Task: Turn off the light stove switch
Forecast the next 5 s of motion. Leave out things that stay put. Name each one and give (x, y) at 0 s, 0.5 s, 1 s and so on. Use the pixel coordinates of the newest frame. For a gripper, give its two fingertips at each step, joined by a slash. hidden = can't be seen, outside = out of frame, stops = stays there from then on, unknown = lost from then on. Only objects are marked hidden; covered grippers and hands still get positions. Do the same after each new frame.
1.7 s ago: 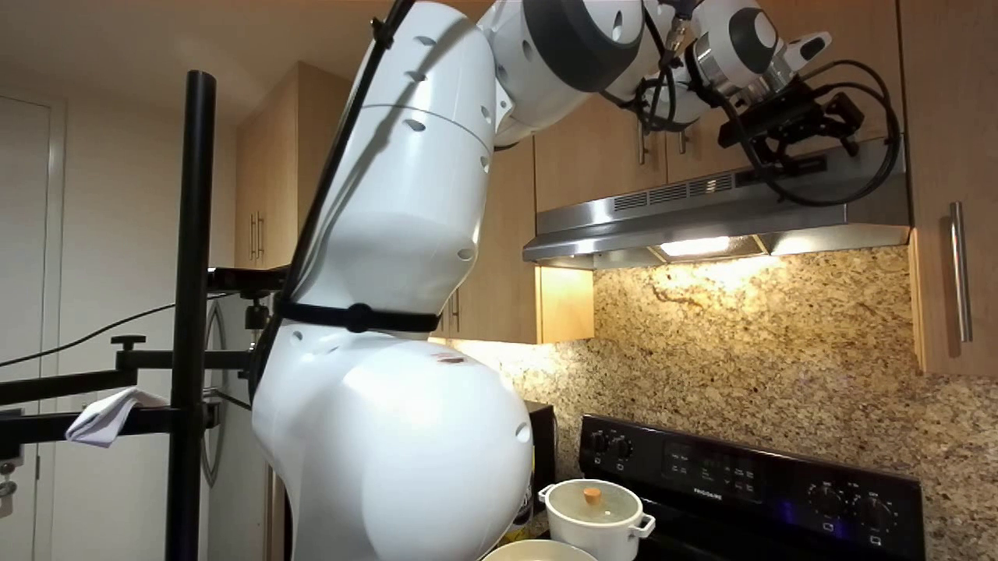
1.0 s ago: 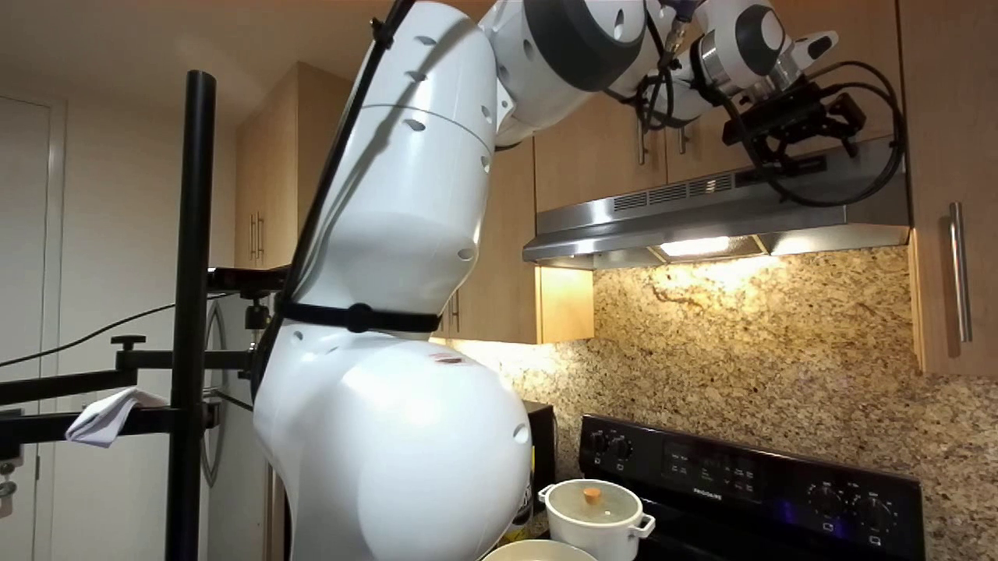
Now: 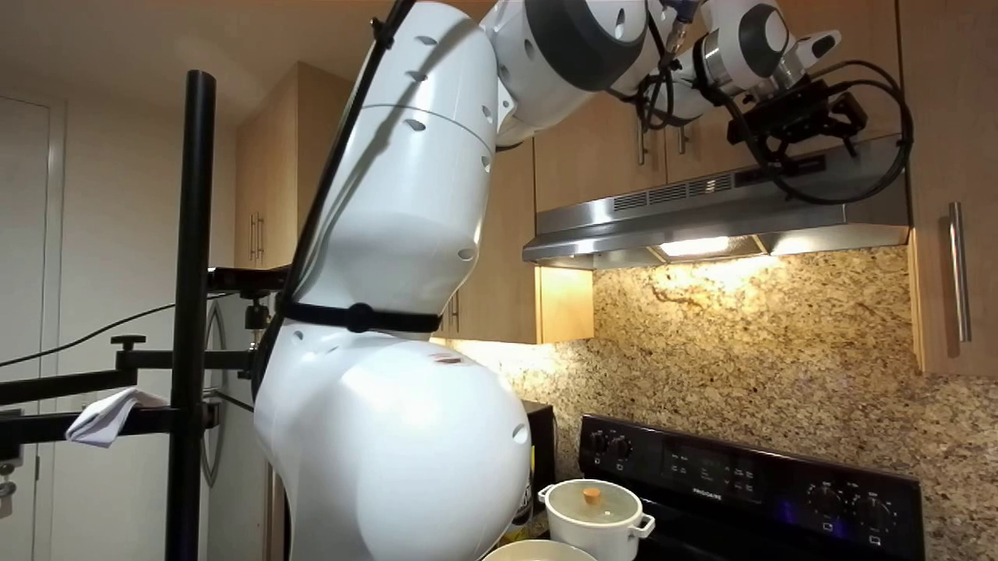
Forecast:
gripper: (853, 155)/(795, 173) (853, 152)/(795, 173) (808, 156)/(755, 174) (812, 146)/(757, 166) (828, 160)/(771, 178) (837, 145)/(780, 165) (838, 153)/(780, 172) (837, 152)/(779, 172) (835, 152)/(777, 172) (844, 150)/(786, 171) (846, 155)/(788, 175)

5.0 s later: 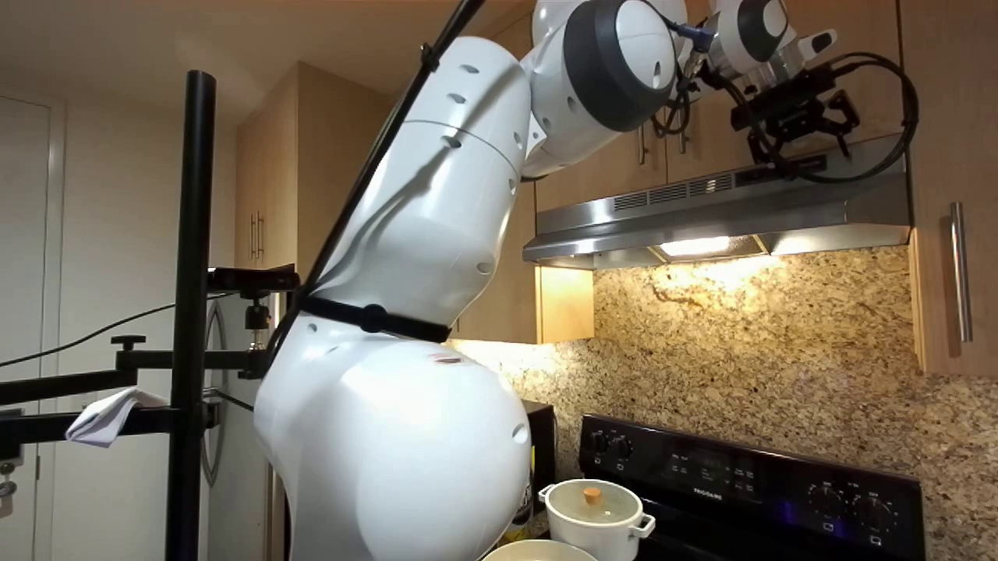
gripper: (846, 155)/(788, 175) (848, 154)/(789, 174) (845, 150)/(786, 170) (838, 153)/(780, 173) (836, 152)/(778, 172) (842, 151)/(784, 171) (844, 151)/(786, 171) (856, 152)/(796, 172) (873, 152)/(810, 173) (867, 131)/(805, 154) (844, 121)/(785, 144)

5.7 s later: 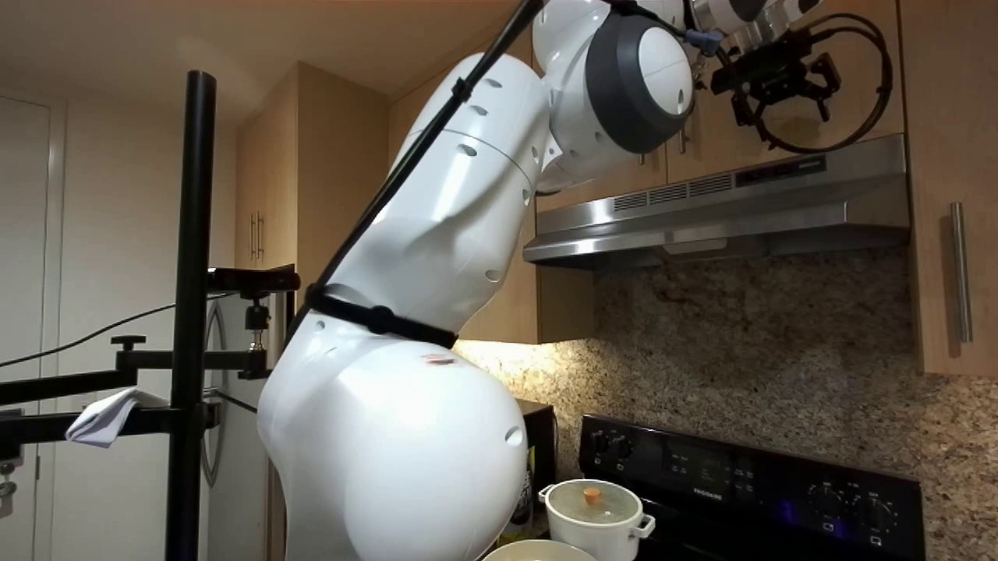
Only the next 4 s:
gripper: (827, 119)/(770, 137) (851, 117)/(790, 138) (854, 116)/(792, 137) (857, 127)/(794, 145) (867, 148)/(803, 162) (855, 137)/(790, 150) (826, 178)/(760, 186) (819, 240)/(751, 240) (816, 255)/(748, 253)

